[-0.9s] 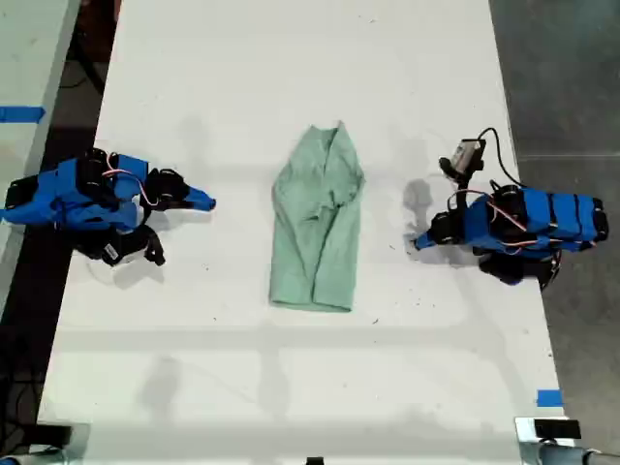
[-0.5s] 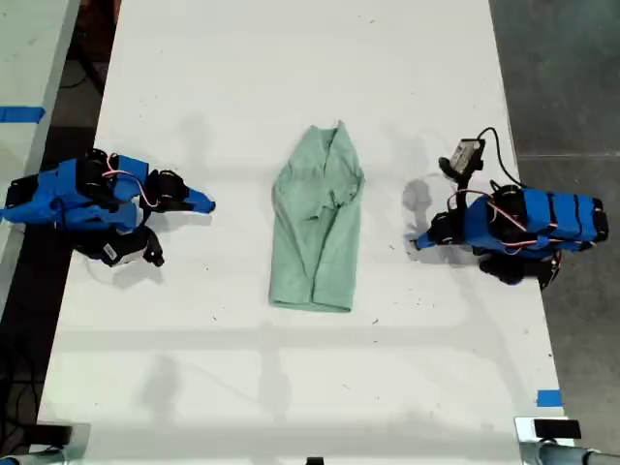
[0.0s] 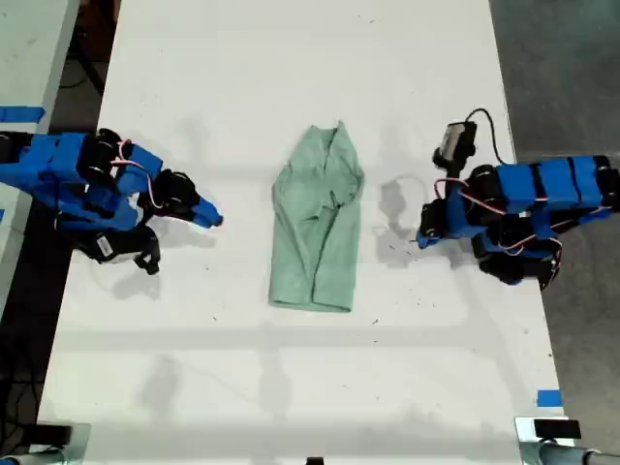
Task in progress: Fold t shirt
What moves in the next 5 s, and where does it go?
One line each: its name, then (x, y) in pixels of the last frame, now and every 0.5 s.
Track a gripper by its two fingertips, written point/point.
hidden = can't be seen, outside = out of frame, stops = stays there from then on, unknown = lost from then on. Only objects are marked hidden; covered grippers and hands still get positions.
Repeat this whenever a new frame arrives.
light green t-shirt: (316, 224) (316, 224) (316, 224) (316, 224) (308, 239) (314, 208) (312, 195) stops
robot's left gripper: (218, 225)/(221, 225) (263, 275)/(275, 278) (285, 297)/(289, 298) (286, 298)/(286, 298) (283, 305)/(284, 306) (296, 204)/(296, 204) (286, 160)/(288, 159) (278, 142)/(296, 138) (220, 112)/(220, 111) (221, 201)/(221, 201) (222, 208)/(222, 208)
robot's right gripper: (423, 244)/(423, 244) (364, 274)/(347, 275) (359, 283)/(342, 285) (352, 298)/(343, 299) (340, 301)/(338, 301) (329, 204)/(328, 204) (355, 158)/(354, 158) (368, 154)/(342, 147) (421, 168)/(417, 166) (418, 228)/(416, 227) (419, 233)/(417, 233)

